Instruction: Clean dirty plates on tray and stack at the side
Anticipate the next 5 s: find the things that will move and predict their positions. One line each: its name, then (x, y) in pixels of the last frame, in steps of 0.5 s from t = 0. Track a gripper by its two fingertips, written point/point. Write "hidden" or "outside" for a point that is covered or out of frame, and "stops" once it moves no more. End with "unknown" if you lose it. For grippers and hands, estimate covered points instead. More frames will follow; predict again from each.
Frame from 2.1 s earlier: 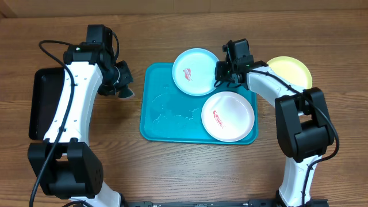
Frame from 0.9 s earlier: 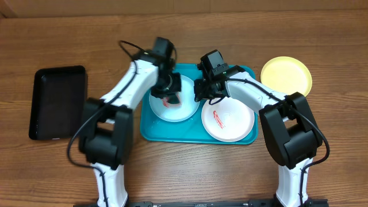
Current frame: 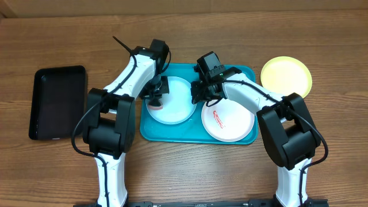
light blue plate: (171, 100) (172, 100) (174, 99) (170, 65) (202, 58) (244, 58) (279, 60) (283, 71) (286, 79) stops
green and pink sponge: (155, 103) (173, 101) (141, 98) (98, 92) (89, 90) (90, 90) (91, 89) (97, 87) (102, 86) (104, 85) (106, 85)
robot's left gripper: (156, 97)/(156, 97) (176, 98)/(176, 98) (137, 90)/(137, 90) (88, 84)/(88, 84) (82, 87)/(82, 87) (84, 87)/(84, 87) (86, 85)/(87, 84) (89, 84)/(89, 84) (101, 80)/(101, 80) stops
robot's right gripper: (198, 96)/(198, 96) (198, 96)/(199, 96) (201, 95)/(201, 95) (196, 59)/(196, 59) (195, 52)/(195, 52) (237, 54)/(237, 54) (308, 77)/(308, 77) (309, 76)/(320, 86) (247, 86)/(261, 85) (245, 97)/(259, 93) (247, 108)/(253, 106)

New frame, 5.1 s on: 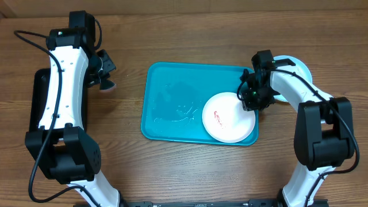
white plate: (229, 117) (209, 113) (199, 102) (192, 99) (191, 99) (190, 99) (190, 99) (188, 100) (186, 98) (188, 98) (187, 85)
green and pink sponge: (107, 85) (128, 82) (152, 86) (182, 99) (188, 103) (175, 99) (188, 95) (180, 99) (158, 87) (122, 77) (97, 91)
robot's left gripper: (104, 79)/(104, 79) (131, 75)/(132, 75) (153, 79)/(153, 79) (185, 95)/(185, 95) (194, 101)/(194, 101) (169, 94)/(169, 94) (199, 92)/(200, 92) (172, 92)/(172, 92) (155, 77)/(155, 77) (103, 73)/(103, 72) (67, 99)/(67, 99)
robot's right gripper: (246, 109)/(251, 108) (224, 108)/(228, 108) (225, 104)/(225, 104) (218, 102)/(218, 102) (217, 102)/(217, 102) (215, 103)/(215, 103) (215, 103)/(216, 103) (215, 103)/(215, 103) (214, 103)/(214, 103) (214, 96)/(214, 96) (210, 78)/(210, 77)

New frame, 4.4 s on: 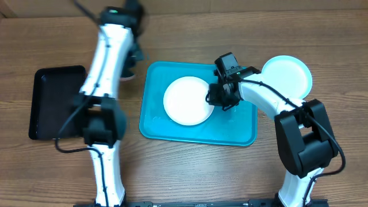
white plate: (189, 101) (187, 88) (186, 75) (195, 69) (193, 70) (190, 73) (215, 73) (274, 67) (293, 71) (288, 77) (287, 78)
green and pink sponge: (127, 74) (102, 89) (77, 103) (70, 104) stops
robot's left gripper: (118, 69)/(118, 69) (67, 96)/(67, 96) (60, 110)/(75, 91) (43, 99)/(61, 76) (40, 97)/(58, 73) stops
robot's right gripper: (215, 101)/(215, 101) (209, 79)/(209, 79) (207, 73)/(207, 73) (213, 67)/(214, 67) (212, 68)/(212, 68) (213, 68)/(213, 68) (238, 67)/(238, 67) (304, 82)/(304, 82) (312, 83)/(319, 89) (302, 86)/(317, 100) (293, 106)/(319, 127)

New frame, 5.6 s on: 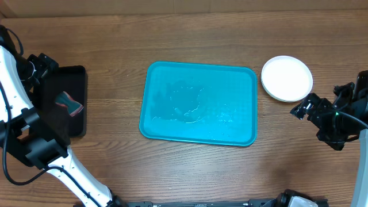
robot's right gripper: (291, 112)/(317, 133) (267, 100)/(298, 103) (260, 117)/(288, 114) (264, 116)/(292, 113) (269, 113)/(297, 113) (272, 115)/(300, 118) (272, 115)/(300, 118) (272, 115)/(300, 118) (272, 115)/(300, 118) (268, 117)/(301, 116) (268, 117)/(301, 115)

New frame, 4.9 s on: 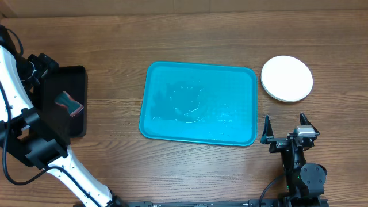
robot's left gripper: (40, 96)/(58, 73) (40, 96)/(58, 73) (39, 98)/(57, 75) (39, 86)/(62, 62) (82, 59)/(116, 49) (92, 112)/(126, 110) (97, 116)/(130, 116) (93, 124)/(124, 121) (86, 126)/(116, 119) (95, 122)/(126, 121) (94, 123)/(125, 120)

